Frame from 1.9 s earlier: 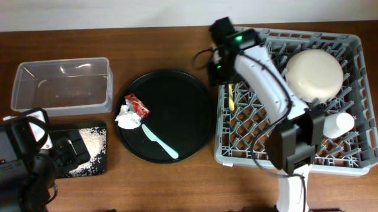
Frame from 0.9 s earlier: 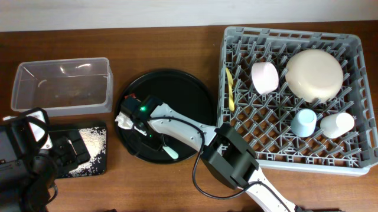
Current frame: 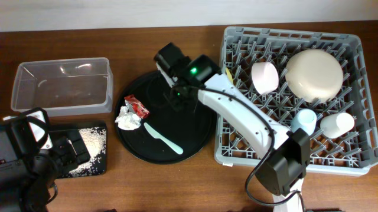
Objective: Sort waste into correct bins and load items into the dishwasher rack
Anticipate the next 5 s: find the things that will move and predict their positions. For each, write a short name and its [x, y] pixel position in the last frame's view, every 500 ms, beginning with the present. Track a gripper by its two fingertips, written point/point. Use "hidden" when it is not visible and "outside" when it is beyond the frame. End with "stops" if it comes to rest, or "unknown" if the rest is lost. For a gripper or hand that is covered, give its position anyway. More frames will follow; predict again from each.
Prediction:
mint green plastic knife: [163, 138] [163, 138] [163, 138] [182, 114] [192, 103] [193, 102] [193, 103] [192, 104] [191, 106] [191, 107] [187, 100]
red wrapper: [136, 106] [136, 106] [136, 106] [132, 107] [132, 107] [131, 107] [129, 107] stops
crumpled white napkin: [128, 119] [128, 119] [128, 119] [129, 124] [130, 125] [128, 125] [126, 125] stops
robot's right gripper: [176, 101]/[183, 95] [154, 146]/[163, 132] [160, 144]/[165, 137] [163, 131]/[164, 130] [181, 89]/[188, 85] [189, 105]/[203, 105] [192, 112]/[197, 112] [191, 114]/[194, 114] [183, 123]/[191, 122] [186, 125]/[193, 125] [188, 116]/[193, 116]

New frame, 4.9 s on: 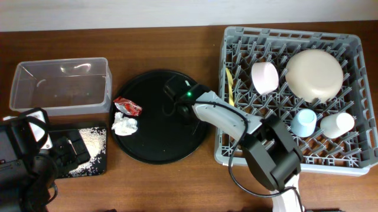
mint green plastic knife: [190, 104] [177, 88] [175, 88] [175, 88] [175, 88] [175, 88] [175, 88] [175, 88] [175, 88] [176, 87] [188, 94]
red wrapper: [128, 107] [128, 107] [128, 107] [128, 107] [128, 107] [128, 107] [128, 107] [128, 107] [128, 107] [128, 107] [135, 97]
crumpled white napkin: [124, 125] [124, 125] [124, 125] [124, 125] [124, 125] [124, 125] [123, 125] [123, 125] [123, 125] [123, 125] [122, 112]
robot's right gripper: [189, 120]/[195, 120] [198, 85]/[204, 85] [173, 96]/[185, 88] [164, 92]/[174, 79] [167, 95]/[175, 85] [170, 97]/[175, 91] [167, 96]/[175, 87] [162, 89]/[172, 78] [171, 90]/[177, 83] [174, 90]/[176, 88] [181, 100]/[184, 99]

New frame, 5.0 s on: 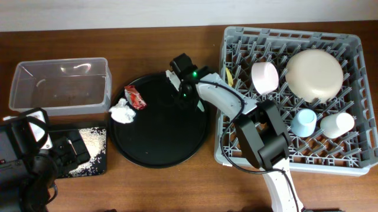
mint green plastic knife: [188, 94] [191, 98] [193, 101] [193, 101] [193, 101] [188, 81] [213, 66] [232, 71] [233, 75] stops
red wrapper: [135, 97] [138, 95] [140, 93] stops
crumpled white napkin: [122, 112] [124, 108] [125, 105] stops
robot's left gripper: [38, 156]/[80, 139] [38, 156]/[80, 139] [38, 157]/[80, 140] [38, 157]/[80, 140] [38, 157]/[80, 140] [38, 157]/[80, 140] [38, 157]/[80, 140] [38, 157]/[80, 140] [38, 157]/[80, 140] [38, 157]/[80, 140] [46, 129]/[85, 114]
robot's right gripper: [181, 100]/[184, 99] [181, 97]/[193, 93] [187, 104]/[197, 100] [190, 102]/[194, 100] [192, 103]/[195, 101] [188, 85]/[191, 84] [205, 60]/[208, 59] [230, 71]/[236, 71] [147, 87]/[164, 77] [182, 69]/[203, 63] [242, 29]/[274, 33]

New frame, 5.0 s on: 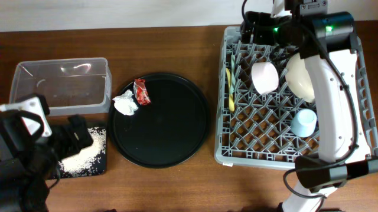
red wrapper: [141, 92] [141, 92] [141, 92] hidden hidden hidden [73, 91] hidden [73, 91] stops
crumpled white napkin: [125, 103] [125, 103] [125, 103] [125, 103] [126, 104] [127, 105] [128, 106] [121, 91] [125, 85] [136, 94] [141, 96]
robot's left gripper: [45, 134]/[84, 119] [103, 101]/[131, 94] [134, 93]/[154, 93] [142, 91]/[142, 91] [76, 75]/[89, 73] [118, 82]/[132, 84] [127, 103]/[136, 104] [125, 86]/[125, 86] [64, 71]/[70, 70] [111, 79]/[123, 79] [128, 95]/[142, 96]

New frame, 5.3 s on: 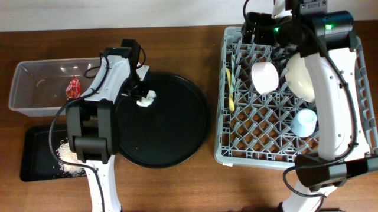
crumpled white napkin: [145, 98] [107, 71] [93, 93] [91, 95] stops
robot's left gripper: [140, 98]/[140, 98] [83, 65]/[83, 65] [51, 90]/[84, 82] outside/[41, 75] outside/[14, 161] outside outside outside outside outside [47, 132]/[88, 120]
robot's right gripper: [242, 30]/[274, 34] [242, 30]/[274, 34] [242, 30]/[274, 34] [242, 30]/[274, 34] [216, 37]/[250, 33] [265, 23]/[305, 24] [295, 109]/[327, 119] [277, 126]/[305, 131] stops

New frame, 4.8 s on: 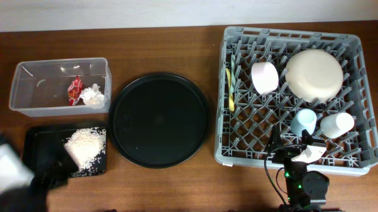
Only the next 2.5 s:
robot's left gripper: outside/[54, 137] [80, 137]/[114, 132] [91, 137]/[122, 133] stops

